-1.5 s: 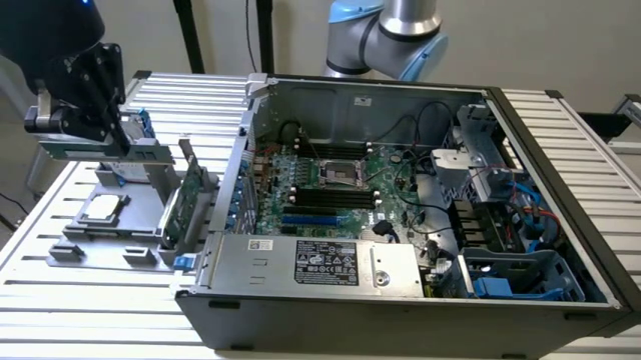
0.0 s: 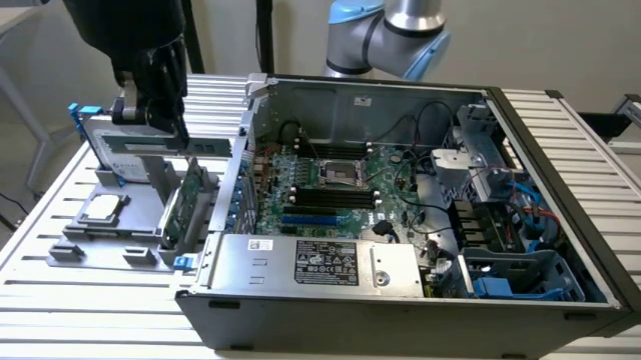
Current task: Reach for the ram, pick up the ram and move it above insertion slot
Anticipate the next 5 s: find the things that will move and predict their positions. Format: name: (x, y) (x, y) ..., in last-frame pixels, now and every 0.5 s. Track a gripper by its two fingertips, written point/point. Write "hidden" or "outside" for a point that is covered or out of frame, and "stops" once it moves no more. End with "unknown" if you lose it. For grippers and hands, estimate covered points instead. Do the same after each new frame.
green RAM module: (167, 146) (189, 145) (210, 143) (232, 142) (253, 141) (272, 138) (287, 134) (299, 128) (309, 122) (319, 116) (326, 111)
gripper: (185, 145)/(184, 147) (207, 145)/(207, 147) (229, 144)/(228, 146) (250, 143)/(250, 145) (271, 142)/(271, 144) (292, 140)/(292, 142) (307, 136)/(307, 137) (318, 130)/(319, 132) (328, 124)/(328, 125) (336, 118)/(337, 119) (343, 111)/(343, 113)

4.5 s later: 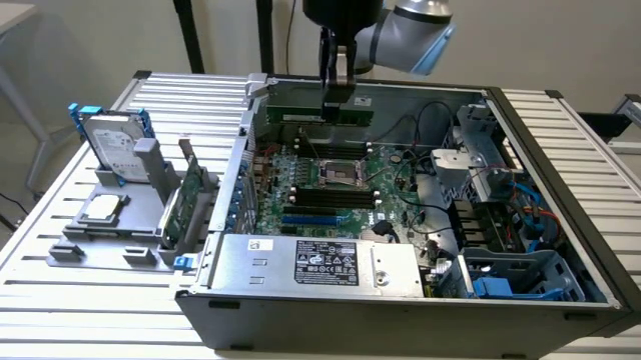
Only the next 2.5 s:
green RAM module: (319, 116) (326, 111) (333, 105) (337, 105) (340, 104) (342, 103)
gripper: (336, 118)/(337, 119) (343, 111)/(343, 113) (348, 106)/(348, 108) (352, 106)/(352, 107) (355, 105)/(355, 106) (356, 103)/(357, 105)

